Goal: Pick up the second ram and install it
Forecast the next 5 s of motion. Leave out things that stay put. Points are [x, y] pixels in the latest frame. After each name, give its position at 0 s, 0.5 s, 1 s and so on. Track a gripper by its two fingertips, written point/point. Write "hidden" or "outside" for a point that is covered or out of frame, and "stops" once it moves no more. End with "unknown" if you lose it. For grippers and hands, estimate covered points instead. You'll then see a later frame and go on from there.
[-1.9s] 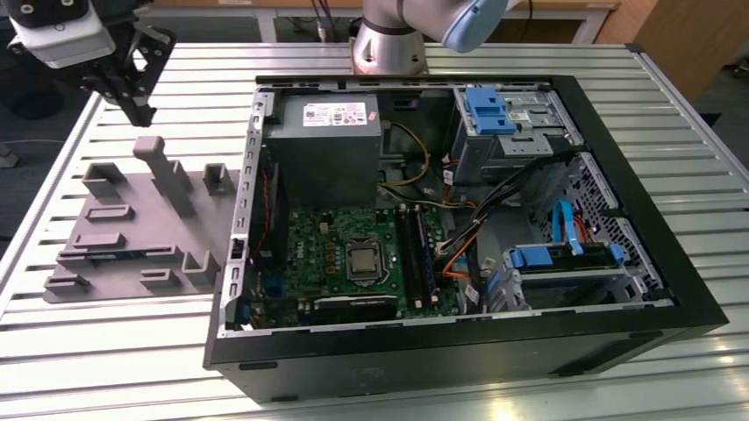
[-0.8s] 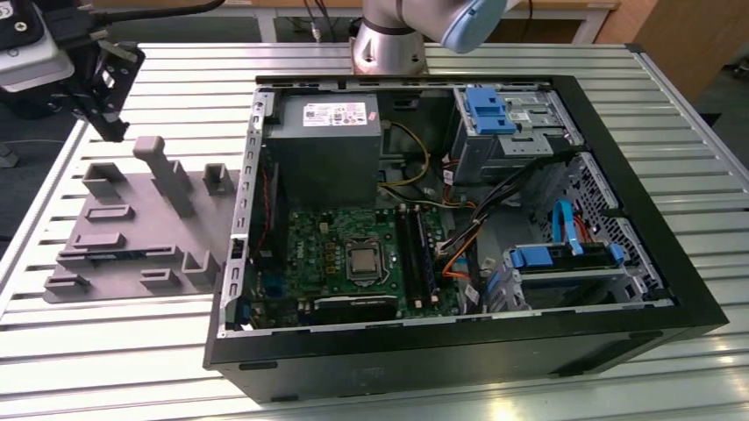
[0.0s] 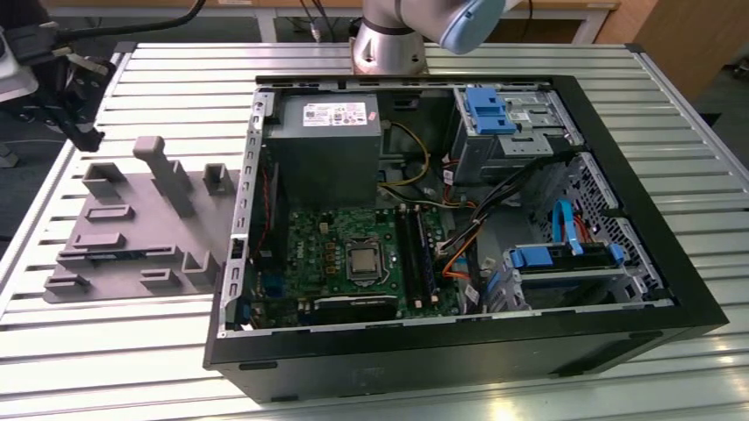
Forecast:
gripper: [92, 162]/[92, 162] [86, 170]/[85, 170] [78, 178]/[78, 178] [70, 183]/[69, 183] stops

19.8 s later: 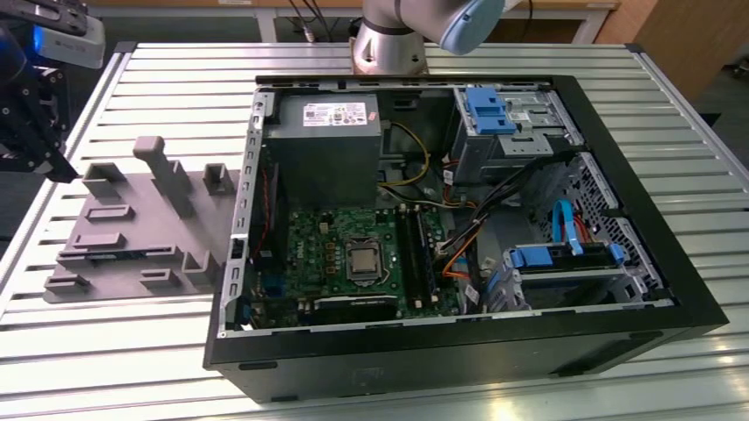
gripper: [65, 195]/[65, 196] [67, 198]/[67, 198] [69, 195]/[65, 200] [72, 196]/[68, 203] [76, 196]/[68, 212] [79, 201]/[68, 223] [82, 207]/[72, 228] [82, 208]/[72, 229] [82, 208]/[72, 229] [83, 208]/[73, 229] [86, 213]/[76, 234]

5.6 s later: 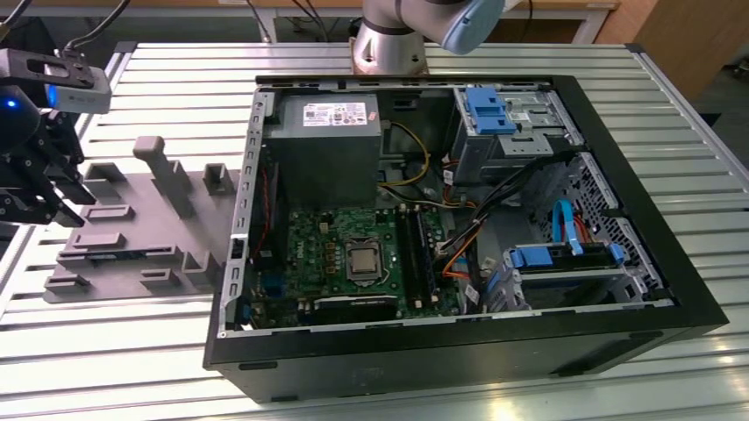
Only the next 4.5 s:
gripper: [87, 219]/[77, 240] [87, 219]/[77, 241] [88, 221]/[79, 242] [91, 224]/[82, 245] [94, 227]/[85, 248] stops

